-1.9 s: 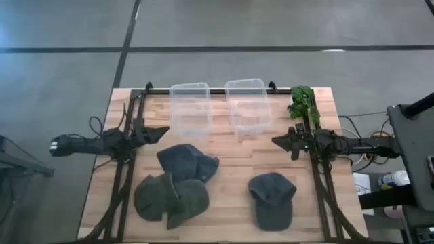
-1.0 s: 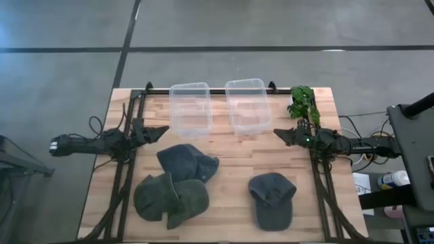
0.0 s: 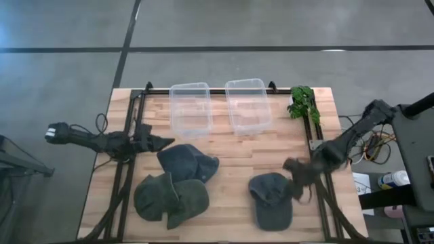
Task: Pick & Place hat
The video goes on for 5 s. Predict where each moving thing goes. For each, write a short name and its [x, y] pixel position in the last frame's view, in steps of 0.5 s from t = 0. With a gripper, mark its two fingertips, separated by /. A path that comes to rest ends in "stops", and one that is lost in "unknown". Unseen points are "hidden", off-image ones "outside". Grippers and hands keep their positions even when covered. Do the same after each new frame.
blue baseball cap: [273, 201] [273, 201] [271, 200] [266, 199] [259, 180] [258, 135] [253, 120] [250, 117] [255, 118] [260, 120] [267, 121]
clear plastic container: [249, 106] [249, 106] [249, 106] [249, 106] [249, 106] [249, 106] [249, 106] [250, 107] [251, 110] [253, 112] [260, 114]
robot's left gripper: [177, 143]/[176, 143] [179, 157]/[179, 158] [179, 159]/[179, 160] [179, 158]/[179, 159] [186, 143]/[186, 146] [206, 149]/[206, 153] [210, 141]/[211, 145] stops
robot's right gripper: [286, 194]/[287, 192] [289, 221]/[297, 219] [281, 215]/[290, 212] [271, 206]/[273, 206] [269, 187]/[269, 187] [263, 143]/[263, 143] [259, 117]/[259, 117] [254, 117]/[254, 117] [259, 114]/[261, 115] [267, 121]/[271, 122] [277, 122]/[282, 122]

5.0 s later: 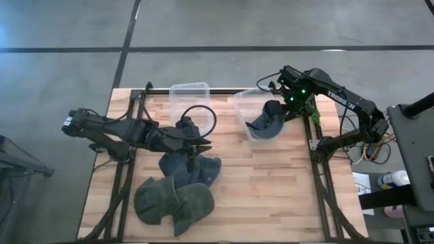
blue baseball cap: [183, 169] [183, 169] [183, 169] [183, 169] [183, 169] [184, 169] [187, 166] [194, 141] [207, 143] [216, 144] [222, 145]
blue baseball cap: [201, 169] [201, 169] [201, 169] [201, 169] [201, 169] [202, 170] [204, 169] [207, 159] stops
dark green baseball cap: [191, 207] [191, 207] [191, 207] [191, 207] [191, 207] [192, 208] [196, 211] [199, 210] stops
robot's left gripper: [211, 143]/[212, 147] [205, 146]/[206, 149] [173, 156]/[174, 159] [166, 153]/[167, 157] [167, 150]/[168, 156] [174, 164]/[174, 168] [178, 158]/[178, 159] [176, 151]/[176, 151] [193, 152]/[193, 152] [205, 164]/[205, 164] [214, 159]/[214, 159]
robot's right gripper: [277, 122]/[282, 122] [283, 124]/[287, 124] [280, 152]/[283, 150] [267, 192]/[270, 186] [269, 210]/[274, 198] [268, 210]/[274, 200] [263, 202]/[268, 193] [251, 166]/[254, 162] [245, 132]/[247, 132] [237, 123]/[238, 123] [228, 145]/[229, 144]

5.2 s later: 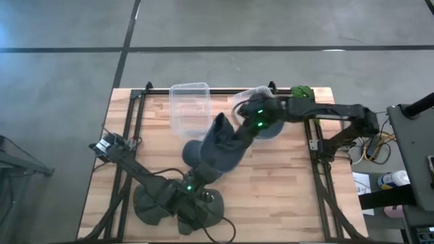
blue baseball cap: [223, 146] [228, 150] [229, 147] [232, 144] [236, 142] [235, 139] [235, 137] [229, 114] [232, 109] [238, 110] [241, 108]
robot's left gripper: [214, 160]/[214, 160] [220, 165]/[220, 165] [220, 162]/[220, 162] [225, 160]/[225, 160] [228, 157]/[228, 157] [227, 154]/[227, 154] [227, 152]/[227, 152] [225, 126]/[225, 127] [229, 123]/[229, 123] [235, 123]/[235, 123] [235, 121]/[235, 121]
robot's right gripper: [232, 139]/[232, 138] [231, 129]/[232, 128] [229, 126]/[230, 125] [233, 127]/[234, 126] [225, 131]/[226, 129] [242, 130]/[243, 128] [245, 128]/[246, 127] [267, 133]/[270, 132] [252, 122]/[255, 125] [243, 119]/[247, 122] [245, 120]/[246, 120]

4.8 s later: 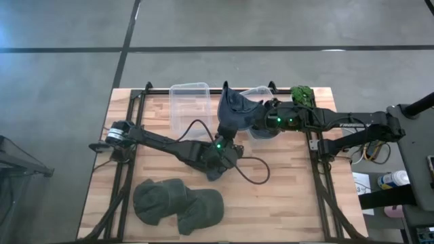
blue baseball cap: [267, 121] [267, 121] [267, 121] [267, 122] [264, 129] [262, 136] [265, 137] stops
blue baseball cap: [239, 110] [245, 105] [259, 110] [261, 116] [262, 124] [263, 131] [267, 130] stops
clear plastic container: [260, 114] [260, 114] [260, 114] [260, 114] [258, 122] [256, 129] [260, 130] stops
robot's left gripper: [235, 121]/[234, 121] [235, 122]/[235, 125] [231, 136]/[232, 139] [228, 135]/[229, 138] [224, 133]/[226, 136] [224, 132]/[226, 135] [225, 132]/[227, 135] [224, 131]/[225, 134] [196, 145]/[198, 149] [176, 154]/[179, 155] [174, 152]/[178, 153]
robot's right gripper: [245, 120]/[247, 122] [249, 117]/[249, 117] [268, 117]/[268, 117] [274, 119]/[274, 119] [276, 122]/[276, 122] [276, 130]/[276, 130] [274, 127]/[280, 127] [275, 115]/[280, 112] [278, 136]/[281, 131] [273, 160]/[277, 155] [269, 175]/[273, 171]

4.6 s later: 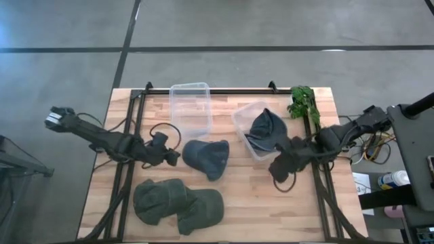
blue baseball cap: [266, 137] [266, 137] [266, 137] [269, 136] [273, 134] [278, 132] [279, 131] stops
blue baseball cap: [268, 131] [268, 131] [268, 131] [271, 130] [275, 128] [280, 127] stops
blue baseball cap: [207, 159] [207, 158] [208, 158] [216, 156] [229, 154] [242, 151] [245, 150] [245, 148] [239, 146] [224, 136] [224, 141]
clear plastic container: [260, 131] [260, 131] [260, 131] [263, 130] [267, 128] [272, 127] [273, 127] [275, 126] stops
robot's left gripper: [178, 153]/[180, 154] [175, 150]/[179, 151] [181, 148]/[184, 149] [188, 150]/[191, 151] [206, 154]/[209, 155] [223, 156]/[226, 158] [226, 154]/[229, 156] [229, 150]/[231, 152] [228, 160]/[228, 160] [199, 147]/[199, 147] [199, 150]/[199, 150]
robot's right gripper: [271, 165]/[275, 161] [269, 175]/[272, 171] [266, 176]/[269, 173] [265, 176]/[269, 173] [265, 176]/[268, 173] [265, 176]/[268, 173] [265, 177]/[268, 174] [265, 177]/[268, 174] [266, 173]/[268, 170] [266, 141]/[268, 139] [262, 118]/[264, 117]

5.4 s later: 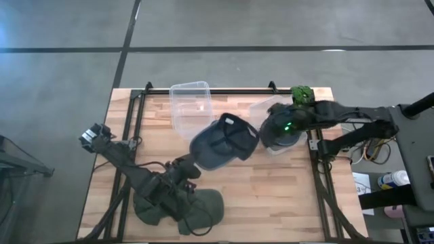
blue baseball cap: [224, 142] [223, 141] [219, 142] [213, 145] [213, 130] [212, 149] [219, 102] [223, 128] [227, 134] [227, 138] [225, 141]
robot's left gripper: [198, 151]/[198, 151] [199, 151]/[198, 151] [200, 152]/[200, 152] [198, 161]/[198, 161] [196, 142]/[196, 142] [194, 156]/[194, 156] [197, 126]/[197, 126] [205, 155]/[205, 155] [202, 150]/[202, 150] [202, 153]/[202, 153] [206, 155]/[206, 156]
robot's right gripper: [260, 132]/[261, 131] [230, 139]/[231, 138] [217, 148]/[218, 147] [234, 135]/[235, 133] [241, 137]/[242, 136] [269, 108]/[270, 107] [247, 146]/[249, 146] [239, 116]/[240, 116] [268, 115]/[270, 114] [255, 119]/[256, 118] [231, 139]/[231, 138]

